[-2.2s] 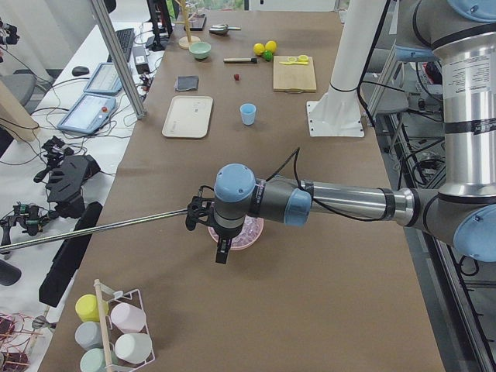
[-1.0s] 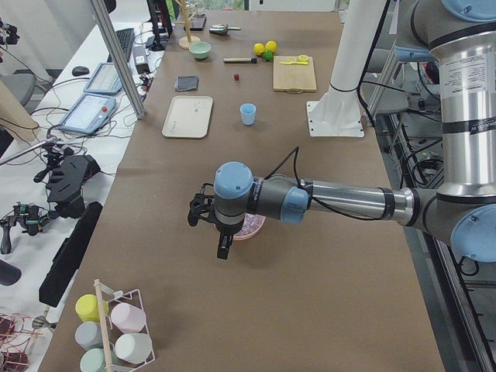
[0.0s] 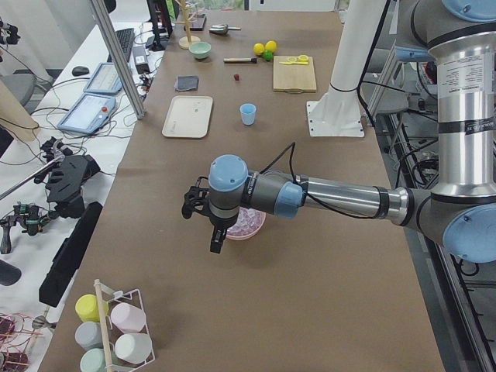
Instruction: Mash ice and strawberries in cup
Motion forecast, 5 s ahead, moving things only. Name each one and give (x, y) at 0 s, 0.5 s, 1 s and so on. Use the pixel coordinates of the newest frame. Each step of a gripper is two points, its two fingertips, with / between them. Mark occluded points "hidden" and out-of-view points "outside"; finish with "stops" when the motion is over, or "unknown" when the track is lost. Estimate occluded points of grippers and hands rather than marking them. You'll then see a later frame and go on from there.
metal reacher pole: (32, 177) (23, 182) (14, 187) (9, 187) (9, 184) (9, 184) (9, 184) (11, 186) (13, 190) (15, 193) (18, 195)
robot's left gripper: (216, 248)/(224, 222) (213, 247)/(222, 221) (214, 250)/(223, 224) (214, 256)/(222, 230) (216, 257)/(224, 231) (216, 256)/(224, 230) (216, 251)/(224, 226) (217, 245)/(224, 219) (222, 223)/(228, 201) (227, 226)/(232, 207) (233, 226)/(237, 209)

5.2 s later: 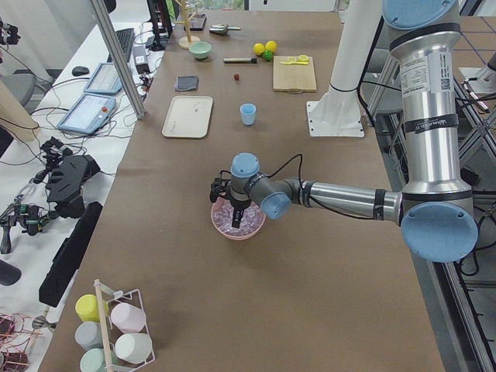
clear ice cube: (236, 217) (236, 217) (236, 217) (236, 217) (236, 217) (236, 217) (236, 217) (236, 217) (236, 216) (234, 207) (231, 167)
robot's left gripper: (236, 226)/(240, 210) (238, 224)/(242, 212) (238, 222)/(241, 212) (237, 214)/(238, 211) (232, 215)/(233, 215) (233, 222)/(238, 207) (235, 221)/(240, 208) (235, 221)/(240, 209) (236, 218)/(239, 212) (234, 215)/(236, 208) (224, 179)/(226, 172)

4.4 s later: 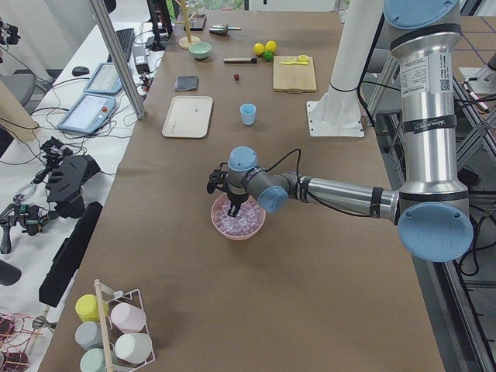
clear ice cube: (235, 215) (232, 175) (229, 137) (239, 120) (247, 105) hidden hidden hidden hidden hidden hidden
robot's left gripper: (234, 216)/(237, 209) (226, 189)/(229, 183) (226, 140)/(227, 134) (240, 110)/(241, 105) (245, 107)/(245, 102) (246, 109)/(247, 100) (234, 125)/(239, 111) (232, 170)/(239, 154) (243, 210)/(247, 191) (243, 221)/(245, 203) (244, 222)/(246, 205)

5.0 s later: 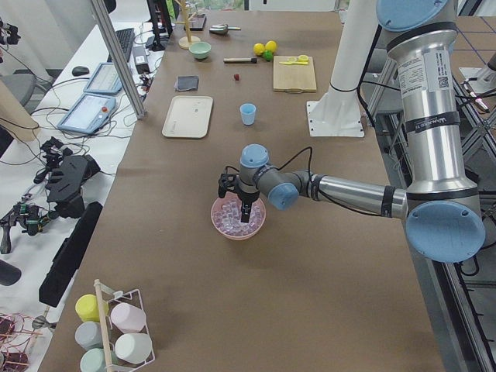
clear ice cube: (251, 218) (251, 218) (248, 208) (243, 192) (239, 176) (237, 143) (236, 108) (242, 101) (245, 106) hidden hidden
robot's left gripper: (244, 222)/(246, 205) (247, 221)/(248, 205) (248, 217)/(249, 212) (248, 213)/(249, 207) (236, 181)/(237, 175) (229, 134)/(229, 129) (233, 109)/(233, 105) (239, 104)/(239, 99) (242, 105)/(243, 99) (237, 112)/(238, 98) (224, 135)/(230, 121)

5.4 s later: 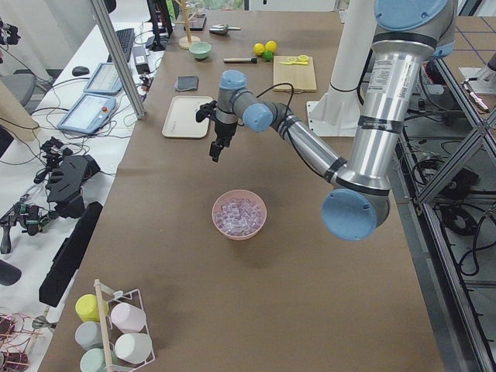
metal reacher pole: (23, 199) (17, 197) (12, 192) (8, 188) stops
clear ice cube: (232, 210) (232, 210) (232, 210) (232, 210) (232, 210) (232, 210) (232, 210) (229, 199) (223, 172) (229, 139) (238, 108)
robot's left gripper: (215, 162)/(226, 149) (218, 194)/(233, 180) (221, 205)/(235, 192) (225, 212)/(240, 200) (225, 212)/(240, 201) (225, 213)/(238, 203) (228, 211)/(232, 208) (225, 209)/(229, 206) (220, 181)/(223, 177) (224, 128)/(226, 124) (236, 109)/(238, 106)

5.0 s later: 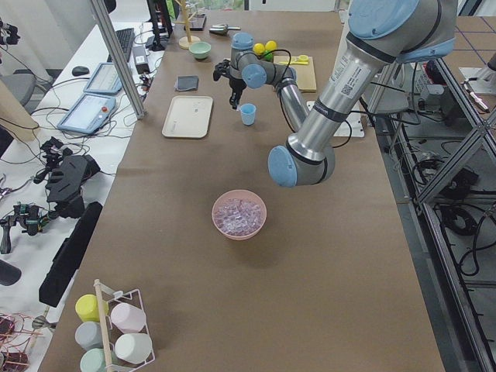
red strawberry: hidden hidden (236, 77) hidden hidden hidden hidden hidden hidden hidden (239, 98)
robot's left gripper: (235, 110)/(237, 107) (244, 105)/(245, 102) (241, 106)/(246, 95) (230, 117)/(237, 105) (224, 139)/(232, 125) (221, 146)/(229, 132) (220, 148)/(227, 133) (219, 148)/(227, 133) (214, 152)/(222, 138) (204, 183)/(216, 166) (206, 194)/(218, 176)
robot's right gripper: (265, 6)/(263, 1) (265, 6)/(263, 1) (261, 6)/(259, 1) (244, 18)/(243, 14) (237, 47)/(237, 41) (238, 70)/(237, 64) (238, 80)/(237, 73) (238, 80)/(238, 77) (234, 79)/(234, 77) (234, 89)/(234, 86) (239, 98)/(239, 95)

